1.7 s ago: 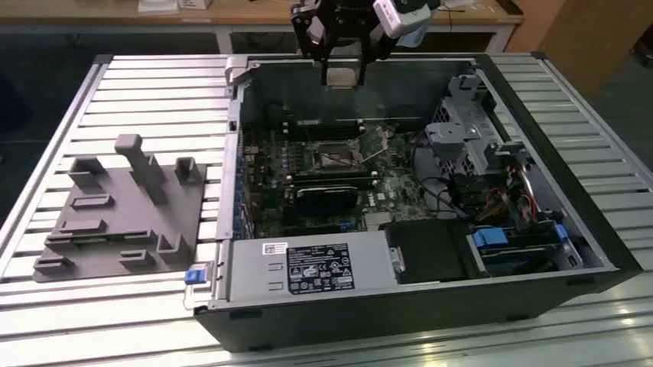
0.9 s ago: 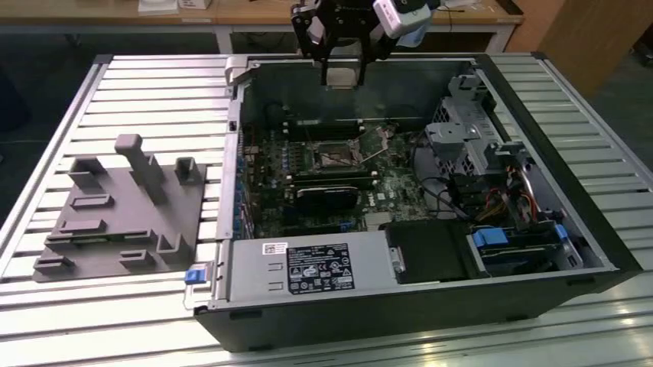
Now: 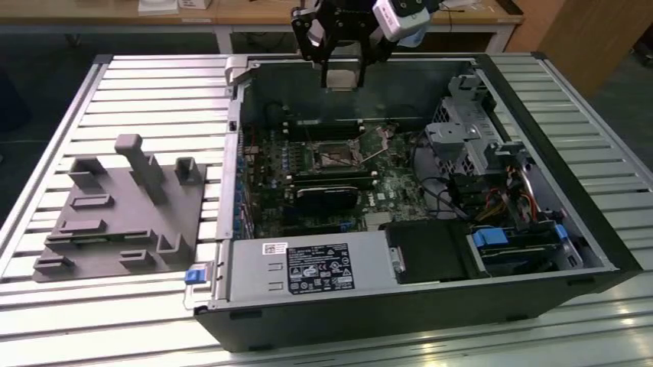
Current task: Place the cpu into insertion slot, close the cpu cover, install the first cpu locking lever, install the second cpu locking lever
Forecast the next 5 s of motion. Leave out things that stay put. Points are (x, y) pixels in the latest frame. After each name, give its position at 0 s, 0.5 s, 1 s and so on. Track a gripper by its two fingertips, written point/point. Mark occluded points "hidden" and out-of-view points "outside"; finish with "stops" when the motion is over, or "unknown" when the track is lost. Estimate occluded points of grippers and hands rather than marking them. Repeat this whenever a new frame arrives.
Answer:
silver square CPU: (341, 80) (341, 85) (341, 90) (340, 95) (340, 100) (339, 104) (339, 108) (338, 113) (338, 117) (337, 121) (337, 125)
gripper: (357, 93)/(327, 93) (356, 98)/(327, 98) (356, 102)/(326, 102) (355, 107)/(326, 107) (354, 111)/(326, 111) (354, 114)/(326, 115) (353, 118)/(325, 119) (352, 123)/(325, 123) (352, 127)/(325, 127) (351, 131)/(324, 131) (350, 134)/(324, 135)

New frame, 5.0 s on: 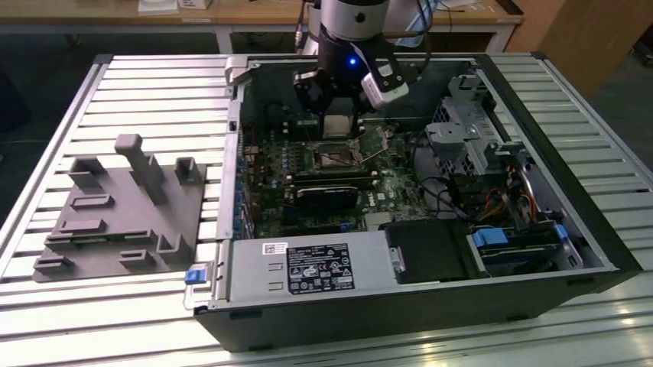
silver square CPU: (337, 125) (336, 127) (336, 130) (336, 132) (336, 134) (336, 135) stops
gripper: (350, 134)/(324, 135) (350, 138)/(324, 138) (350, 141)/(324, 141) (349, 143)/(324, 143) (349, 143)/(324, 143) (349, 143)/(324, 143) (350, 144)/(325, 143) (350, 145)/(326, 143) stops

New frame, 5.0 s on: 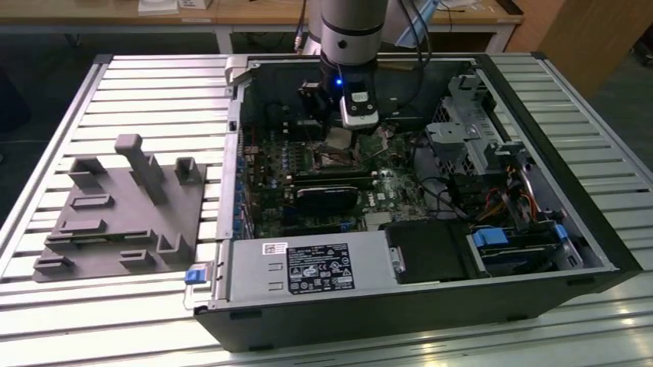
gripper: (352, 149)/(329, 142) (352, 150)/(330, 141) (353, 152)/(331, 141) (353, 153)/(332, 141) (353, 154)/(333, 141) (353, 155)/(335, 141) (352, 157)/(336, 141) (352, 158)/(338, 142) stops

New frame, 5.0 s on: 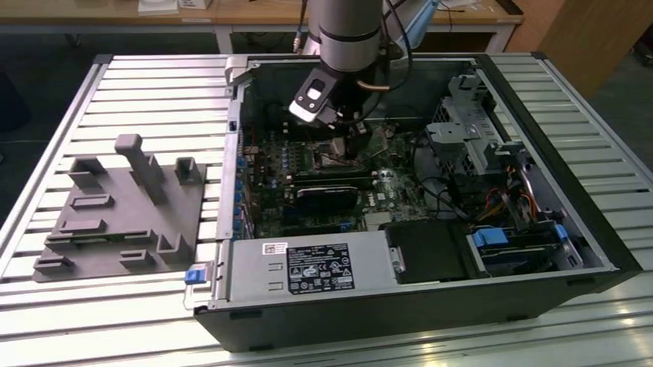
gripper: (350, 162)/(342, 144) (349, 163)/(343, 144) (349, 164)/(344, 145) (348, 163)/(343, 144) (345, 163)/(341, 144) (341, 163)/(338, 145) (339, 162)/(336, 144) (339, 164)/(335, 146) stops

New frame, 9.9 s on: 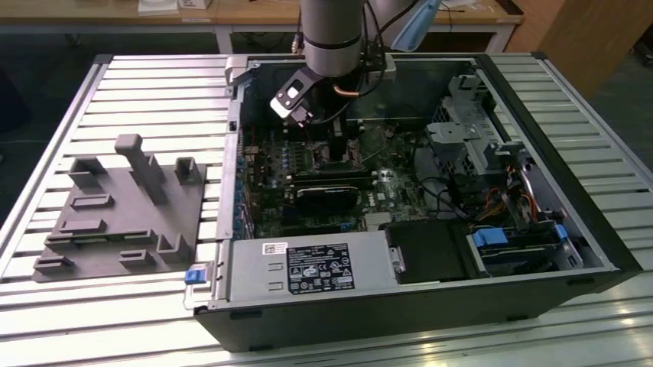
gripper: (337, 164)/(334, 143) (336, 163)/(334, 146) (336, 159)/(334, 150) (335, 155)/(335, 154) (335, 155)/(335, 154) (338, 154)/(338, 154) (338, 151)/(338, 151) (339, 146)/(339, 146) (340, 141)/(340, 141) stops

